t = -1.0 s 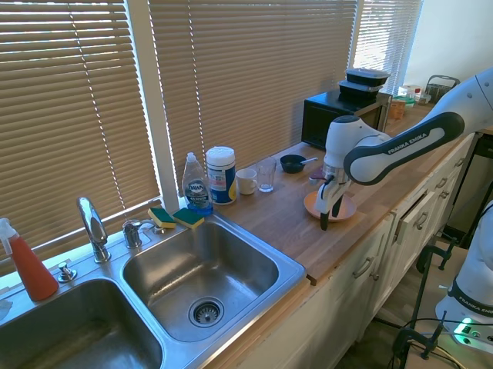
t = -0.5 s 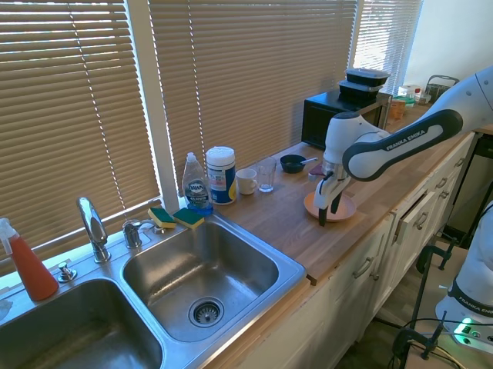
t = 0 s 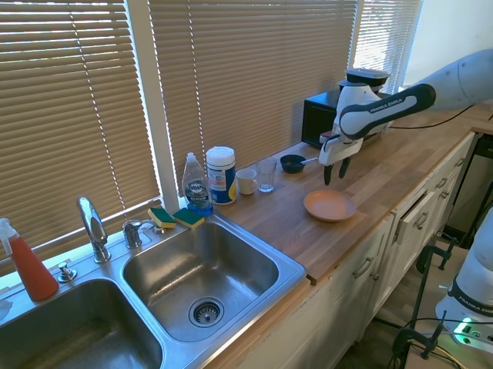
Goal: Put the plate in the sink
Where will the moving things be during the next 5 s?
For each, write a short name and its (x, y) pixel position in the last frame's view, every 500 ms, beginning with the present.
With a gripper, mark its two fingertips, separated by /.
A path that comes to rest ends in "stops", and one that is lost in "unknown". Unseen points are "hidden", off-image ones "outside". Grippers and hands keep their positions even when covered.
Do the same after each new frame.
orange plate: (330, 205) (330, 205) (330, 205) (330, 205) (330, 205) (325, 206) (321, 206) (314, 203) (291, 204) (260, 221) (230, 243)
gripper: (339, 180)/(326, 187) (345, 189)/(332, 194) (344, 198)/(332, 202) (342, 200)/(331, 203) (339, 201)/(332, 202) (336, 200)/(331, 201) (333, 201)/(332, 201) (325, 196)/(325, 196) (305, 191)/(305, 191) (279, 202)/(279, 202) (249, 219)/(249, 219)

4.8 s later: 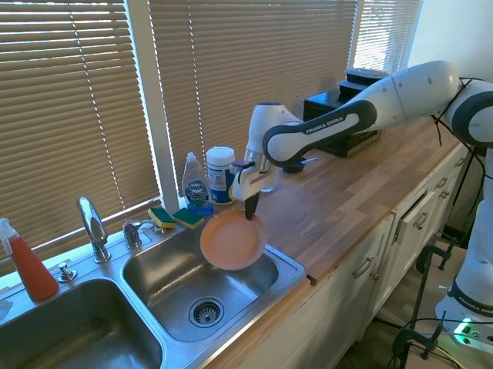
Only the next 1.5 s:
orange plate: (233, 240) (224, 249) (197, 278) (189, 299)
gripper: (259, 217)/(259, 217) (239, 232)/(239, 232) (212, 259)/(212, 259) (207, 278)/(207, 278)

